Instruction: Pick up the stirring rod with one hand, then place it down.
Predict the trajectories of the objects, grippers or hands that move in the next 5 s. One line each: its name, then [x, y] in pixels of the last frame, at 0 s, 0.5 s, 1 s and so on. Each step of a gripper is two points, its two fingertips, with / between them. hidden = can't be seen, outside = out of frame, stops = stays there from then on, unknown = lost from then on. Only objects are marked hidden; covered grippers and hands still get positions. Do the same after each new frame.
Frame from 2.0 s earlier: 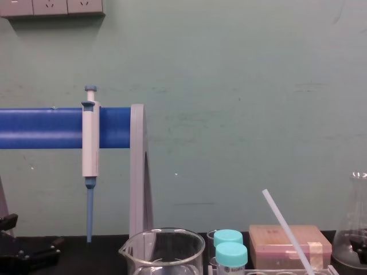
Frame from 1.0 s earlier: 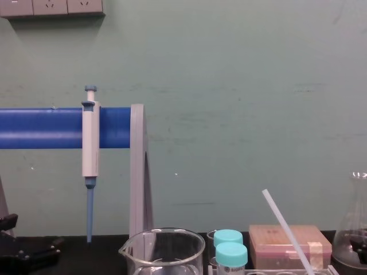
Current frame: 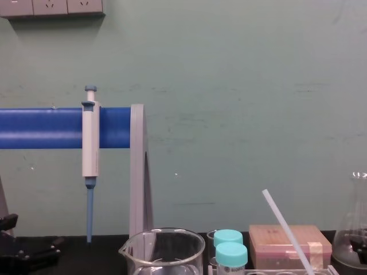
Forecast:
white translucent stirring rod: [307, 266] [307, 266] [307, 266] [307, 266] [307, 266] [307, 266] [307, 265] [307, 263] [309, 254] [313, 231] [316, 228]
right black gripper: [353, 242]/[366, 229] [351, 222]/[366, 210] [338, 215]/[366, 203] [299, 228]/[330, 212] [264, 235]/[294, 217] [261, 235]/[289, 218] [267, 230]/[288, 219] [272, 225]/[286, 219] [281, 212]/[290, 208] [292, 185]/[304, 182] [297, 182]/[309, 179]

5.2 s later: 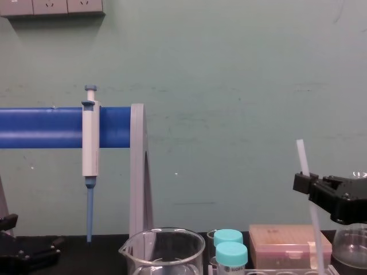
white translucent stirring rod: [317, 229] [321, 165] [324, 110] [325, 111] [326, 114] [327, 115] [327, 117] [327, 118] [326, 120] [326, 121] [334, 153]
right black gripper: [298, 183]/[310, 180] [307, 121]/[320, 118] [313, 67]/[327, 65] [313, 68]/[327, 66] [314, 71]/[328, 70] [314, 73]/[329, 71] [314, 74]/[329, 72] [314, 75]/[328, 73] [314, 76]/[328, 75] [314, 78]/[328, 76] [323, 109]/[336, 107]

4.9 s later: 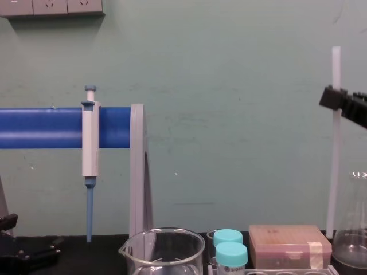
white translucent stirring rod: [336, 142] [324, 196] [319, 234] [318, 255] [317, 260] [313, 263] [315, 270] stops
right black gripper: [326, 98]/[339, 96] [310, 151]/[323, 149] [303, 189]/[315, 187] [300, 211]/[311, 207] [297, 216]/[309, 210] [291, 217]/[308, 205] [286, 221]/[312, 202] [304, 232]/[330, 213] [329, 245]/[350, 227] [348, 256]/[366, 237] [349, 254]/[366, 236]

